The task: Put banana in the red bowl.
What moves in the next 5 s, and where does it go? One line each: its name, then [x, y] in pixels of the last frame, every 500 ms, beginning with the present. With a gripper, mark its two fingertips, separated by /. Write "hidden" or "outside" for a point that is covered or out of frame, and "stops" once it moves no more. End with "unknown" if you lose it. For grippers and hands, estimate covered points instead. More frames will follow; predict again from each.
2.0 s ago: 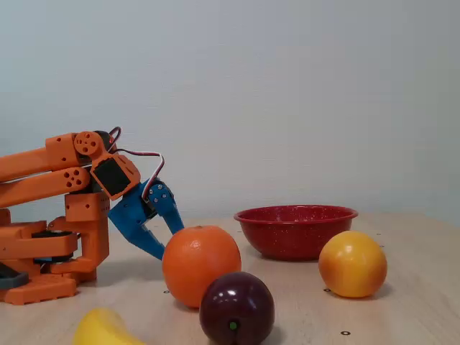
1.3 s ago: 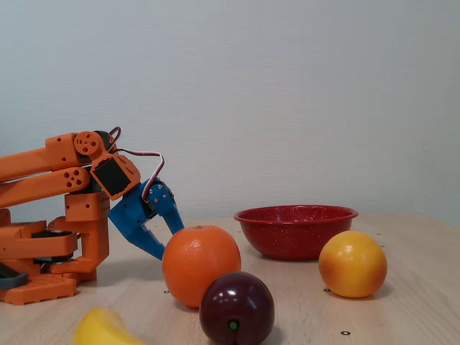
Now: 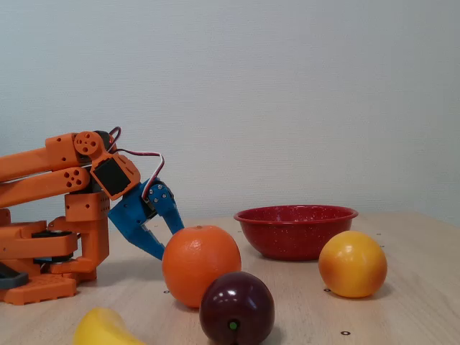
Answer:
gripper: [179, 281]/[179, 281] [175, 278]/[175, 278] [178, 248]/[178, 248] [183, 220]/[183, 220] [201, 192]/[201, 192] [189, 188]/[189, 188] [148, 219]/[148, 219] [78, 304]/[119, 297] outside/[142, 324] outside/[159, 335] outside

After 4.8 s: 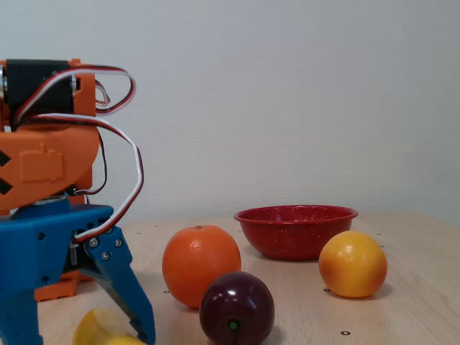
yellow banana: [106, 335] [106, 335] [106, 335] [111, 335] [124, 336] [134, 334] [148, 325] [183, 268] [243, 187] [283, 144] [283, 150]
gripper: outside outside outside outside outside outside outside [97, 313]/[147, 300] [186, 234]/[223, 227] [267, 175]/[282, 171] [281, 170]/[287, 166]

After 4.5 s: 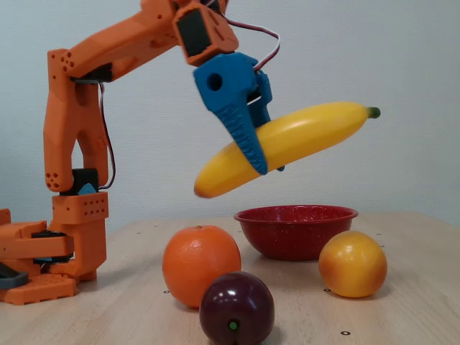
yellow banana: [283, 144] [283, 150] [283, 155] [283, 160] [279, 173] [275, 185] [270, 198] [266, 208] [264, 213] stops
gripper: [267, 175]/[282, 171] [281, 170]/[287, 166] [297, 170]/[300, 164] [283, 180]/[286, 174] [268, 202]/[274, 197] [267, 212]/[272, 208] [266, 217]/[270, 212] [275, 214]/[281, 205] [300, 194]/[305, 185] [309, 159]/[309, 159] [279, 143]/[279, 143]

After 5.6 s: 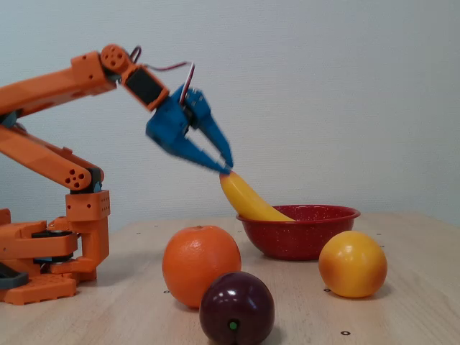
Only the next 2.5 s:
gripper: [231, 173]/[231, 173] [195, 251]/[195, 251] [185, 272]/[185, 272] [185, 277]/[185, 277] stops

